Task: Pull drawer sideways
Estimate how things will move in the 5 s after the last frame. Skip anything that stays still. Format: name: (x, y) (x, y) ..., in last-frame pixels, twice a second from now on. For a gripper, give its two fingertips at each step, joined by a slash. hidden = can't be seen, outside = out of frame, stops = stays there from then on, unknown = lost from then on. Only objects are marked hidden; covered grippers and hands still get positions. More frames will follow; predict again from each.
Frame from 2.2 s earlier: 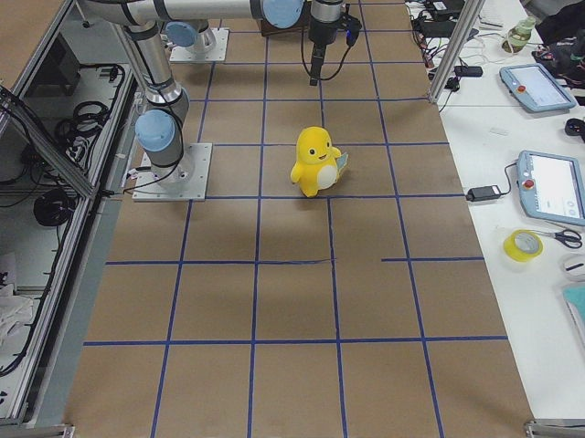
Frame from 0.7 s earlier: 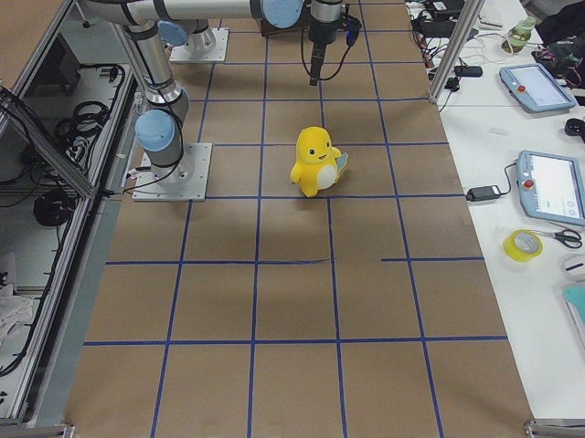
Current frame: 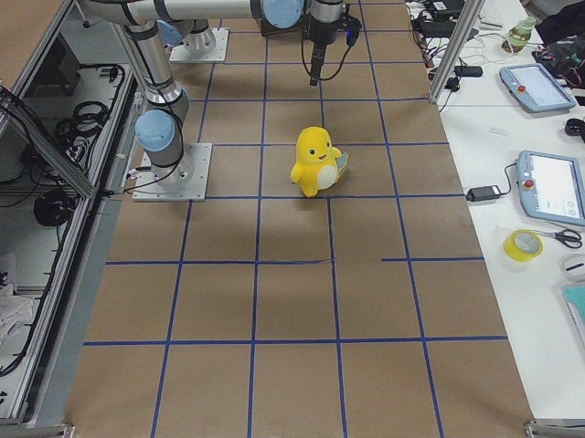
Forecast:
robot's left gripper: (304, 11)/(307, 33) (304, 6)/(307, 28) outside/(305, 19) outside/(309, 12) outside/(307, 8) outside/(304, 6) outside/(302, 6) outside/(301, 5) stops

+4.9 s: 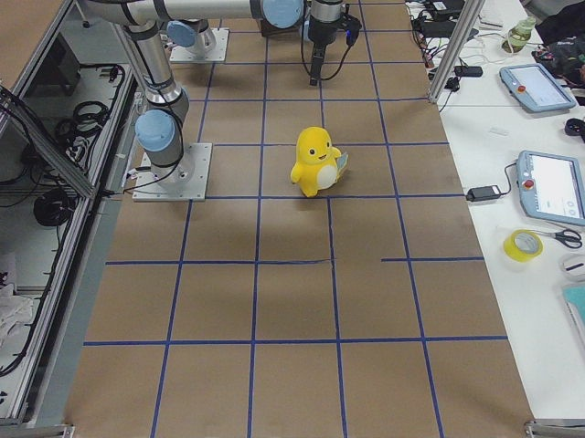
dark wooden drawer: (282, 23) (282, 23) (282, 23) (283, 23) (284, 23) (286, 23) (288, 23) (289, 23) stops
robot's left gripper: outside/(302, 2) outside outside outside outside/(304, 1) outside/(306, 2) outside/(306, 3) outside/(306, 3) outside/(307, 3) stops

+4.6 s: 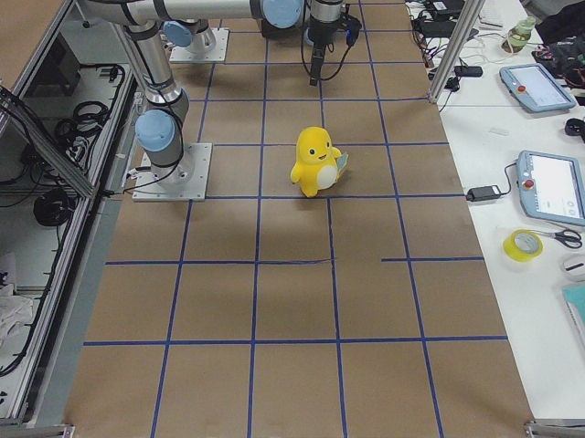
robot's left gripper: (308, 2)/(308, 6) (308, 3)/(308, 7) (309, 6)/(309, 10) (311, 8)/(311, 12) (312, 9)/(312, 13) (312, 11)/(312, 15) stops

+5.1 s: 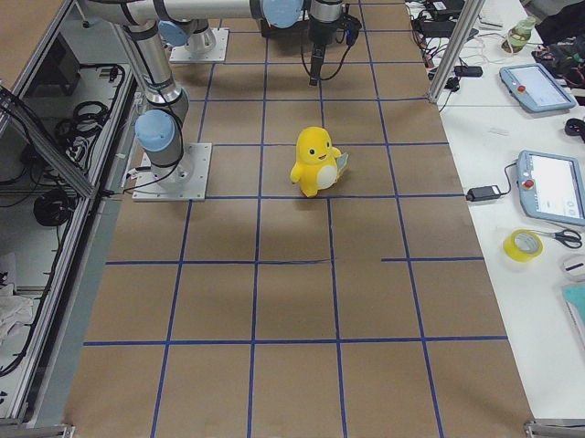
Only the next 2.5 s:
robot's left gripper: (314, 4)/(313, 19) outside/(308, 11) outside outside outside outside

